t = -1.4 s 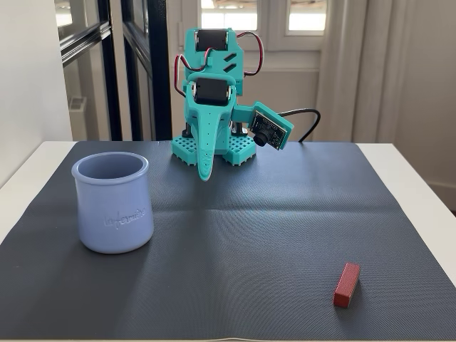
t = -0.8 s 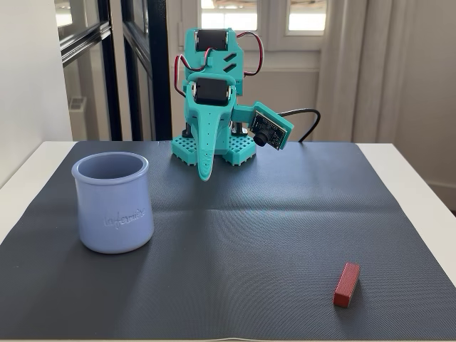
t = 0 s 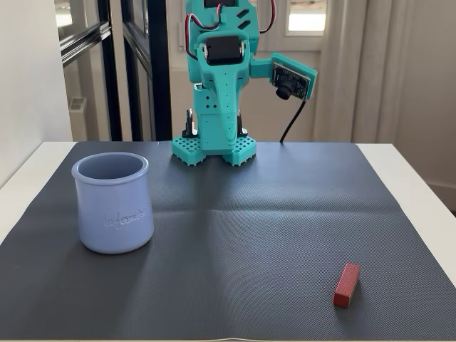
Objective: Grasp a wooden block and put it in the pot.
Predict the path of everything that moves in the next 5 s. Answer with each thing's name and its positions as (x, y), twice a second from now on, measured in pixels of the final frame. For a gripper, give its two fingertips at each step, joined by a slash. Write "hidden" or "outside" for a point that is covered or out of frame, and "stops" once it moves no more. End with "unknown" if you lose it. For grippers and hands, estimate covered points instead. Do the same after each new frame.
red wooden block: (347, 285) (347, 285) (347, 285) (347, 285) (347, 285) (347, 285) (347, 285) (345, 285) (314, 265) (226, 212) (139, 167)
gripper: (232, 141)/(232, 140) (303, 145)/(298, 145) (327, 195)/(317, 196) (350, 241)/(326, 239) (373, 246)/(347, 246) (378, 274)/(352, 273) (376, 284)/(350, 283) (368, 286)/(358, 285) (331, 270)/(321, 270) (233, 209)/(223, 209) (139, 165)/(129, 163)

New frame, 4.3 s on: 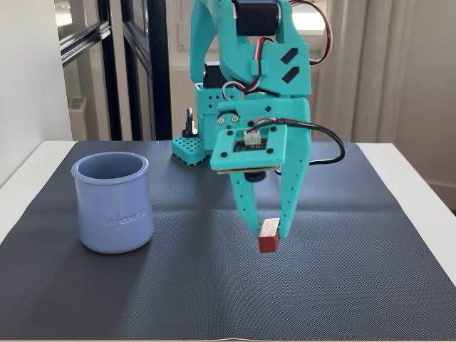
red wooden block: (269, 234) (162, 177) (131, 169) (119, 173) (111, 176) hidden hidden hidden hidden hidden hidden
gripper: (281, 233)/(271, 234) (166, 178)/(157, 177) (118, 153)/(109, 151) (122, 153)/(113, 151) (121, 154)/(107, 150) (147, 104)/(146, 104) (176, 142)/(176, 142) (181, 166)/(181, 166) (187, 177)/(187, 177) (187, 177)/(187, 177) (194, 177)/(194, 177)

